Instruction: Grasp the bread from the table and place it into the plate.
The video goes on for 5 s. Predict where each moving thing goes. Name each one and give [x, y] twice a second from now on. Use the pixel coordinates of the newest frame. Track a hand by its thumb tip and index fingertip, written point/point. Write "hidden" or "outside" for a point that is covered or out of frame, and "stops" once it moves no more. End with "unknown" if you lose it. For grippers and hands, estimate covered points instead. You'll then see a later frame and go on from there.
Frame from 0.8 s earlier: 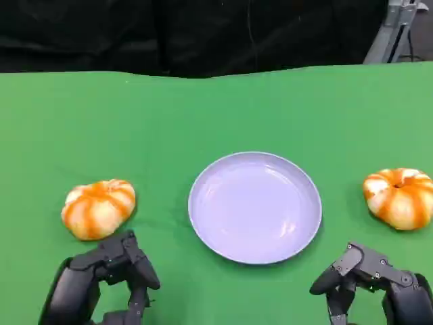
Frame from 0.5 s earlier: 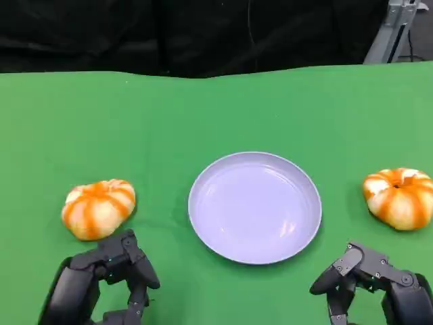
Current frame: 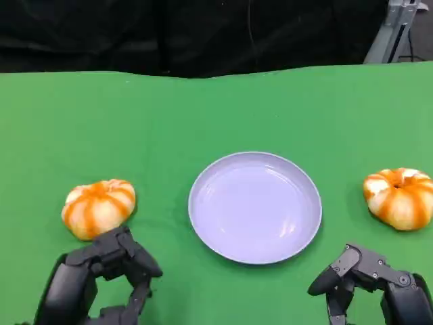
orange striped bread: [99, 209] [99, 209] [99, 209] [99, 209] [101, 207] [106, 205] [112, 202] [132, 186] [170, 193] [212, 207] [254, 220]
left robot hand: [145, 276]/[161, 274] [140, 259]/[146, 188] [125, 236]/[131, 160] [115, 231]/[126, 167] [109, 227]/[122, 179] [114, 224]/[126, 184] [125, 221]/[136, 184] [142, 207]/[159, 168] [178, 209]/[200, 162] [217, 215]/[244, 158] [257, 222]/[288, 155]

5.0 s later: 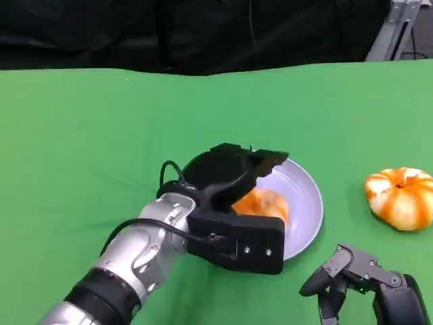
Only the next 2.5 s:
orange striped bread: [254, 220] [257, 225] stops
left robot hand: [257, 222]/[288, 155] [249, 220]/[265, 145] [227, 214]/[234, 145] [176, 246]/[192, 219] [142, 272]/[165, 275] [140, 274]/[158, 279]
right robot hand: [333, 285]/[300, 293] [334, 283]/[301, 291] [334, 282]/[301, 290] [337, 283]/[304, 291] [339, 284]/[307, 291] [342, 284]/[311, 291]

